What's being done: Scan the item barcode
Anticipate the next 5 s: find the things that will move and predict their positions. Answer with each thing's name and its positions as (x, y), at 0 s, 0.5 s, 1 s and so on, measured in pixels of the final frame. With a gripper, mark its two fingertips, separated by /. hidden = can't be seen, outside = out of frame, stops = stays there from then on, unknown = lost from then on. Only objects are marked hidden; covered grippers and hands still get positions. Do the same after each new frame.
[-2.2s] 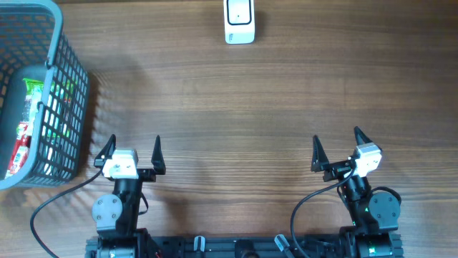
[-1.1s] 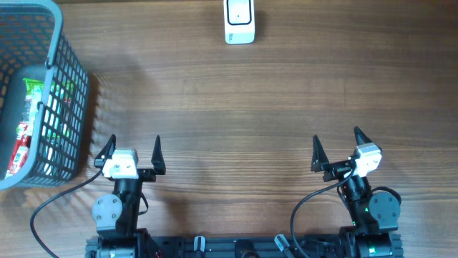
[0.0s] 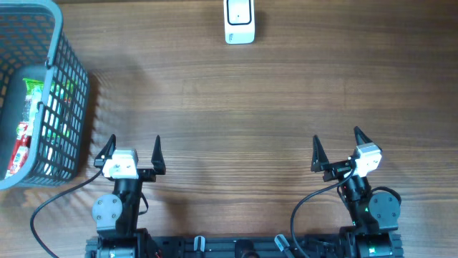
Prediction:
robot's left gripper: (116, 135)/(156, 137) (116, 135)/(156, 137) (116, 135)/(156, 137) (117, 135)/(156, 137) (140, 137)/(173, 143) (115, 134)/(157, 145) (61, 41)/(115, 34) outside/(24, 40) outside (11, 110)/(41, 88) (32, 107)/(63, 91)

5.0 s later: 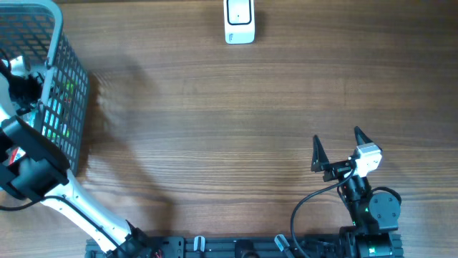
robot's left gripper: (32, 107)/(63, 91) (27, 105)/(59, 90) (22, 101)/(57, 93) (15, 98)/(47, 91) (35, 93)/(66, 87) (41, 105)/(74, 97) (9, 92)/(49, 82) (36, 122)/(72, 113) (38, 118)/(73, 111) (41, 115)/(75, 108) (41, 111)/(75, 104)

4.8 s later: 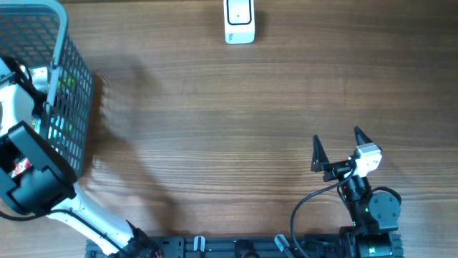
green snack bag: (51, 105) (51, 104) (50, 102) hidden hidden hidden (235, 123) (234, 122) stops
light blue packet: (49, 112) (49, 111) (49, 111) hidden hidden hidden (228, 129) (232, 124) (236, 120) stops
robot's left gripper: (39, 112)/(74, 106) (42, 111)/(76, 105) (56, 106)/(58, 105) (0, 59)/(4, 58) (6, 44)/(10, 41) (190, 98)/(193, 97) (227, 126)/(247, 124) (226, 98)/(260, 97) (240, 102)/(242, 102) (236, 115)/(242, 115) (229, 104)/(234, 104)

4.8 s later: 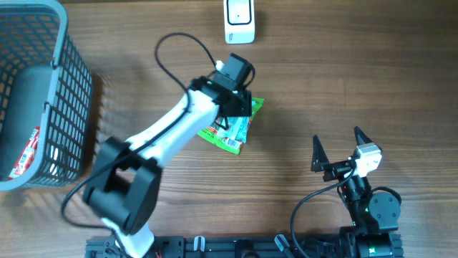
green snack bag: (231, 121) (231, 120) (232, 119) (231, 118) (230, 115) (230, 115) (241, 117) (250, 119) stops
light blue packet: (235, 118) (236, 118) (237, 118) (237, 117) (238, 115) (238, 115) (248, 117) (258, 118) stops
robot's left gripper: (224, 106)/(247, 106) (234, 128)/(235, 128) (227, 131)/(244, 130) (234, 110)/(234, 110) (226, 103)/(244, 103) (200, 94)/(201, 93) (218, 108)/(219, 108) (214, 101)/(235, 99) (248, 110)/(281, 113) (246, 110)/(270, 112) (246, 100)/(268, 103)

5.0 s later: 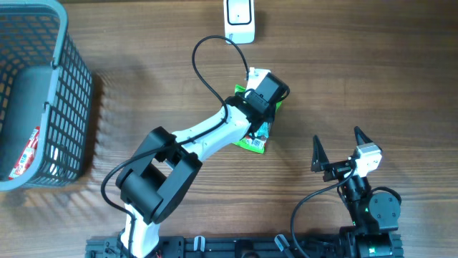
red stick sachet: (25, 152) (25, 152) (25, 152) (25, 152) (25, 152) (25, 152) (31, 152) (36, 152) (36, 152) hidden hidden
red and white tissue pack: (25, 161) (25, 161) (25, 161) (25, 161) (25, 161) (25, 161) (31, 162) (37, 162) (38, 162) hidden hidden
robot's left gripper: (246, 100)/(268, 103) (235, 89)/(267, 96) (210, 98)/(223, 98) (220, 126)/(236, 125) (171, 63)/(208, 56) outside/(21, 65) (17, 148)/(45, 116) (29, 149)/(53, 124) (35, 145)/(65, 130) (57, 151)/(78, 142) (47, 163)/(71, 147)

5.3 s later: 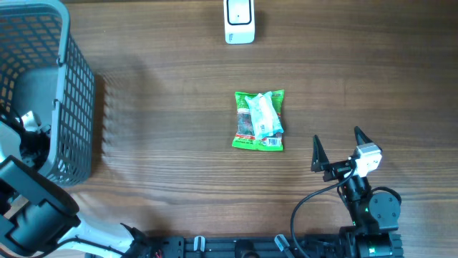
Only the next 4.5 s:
small green and white box: hidden hidden hidden hidden (107, 58) (216, 117) (228, 127) stops
robot's left gripper: (53, 158)/(69, 146) (60, 154)/(68, 149) (28, 125)/(31, 123) outside (109, 33)/(116, 31) (221, 112)/(225, 111) (217, 115)/(237, 114) (164, 48)/(194, 43) outside/(12, 58) outside

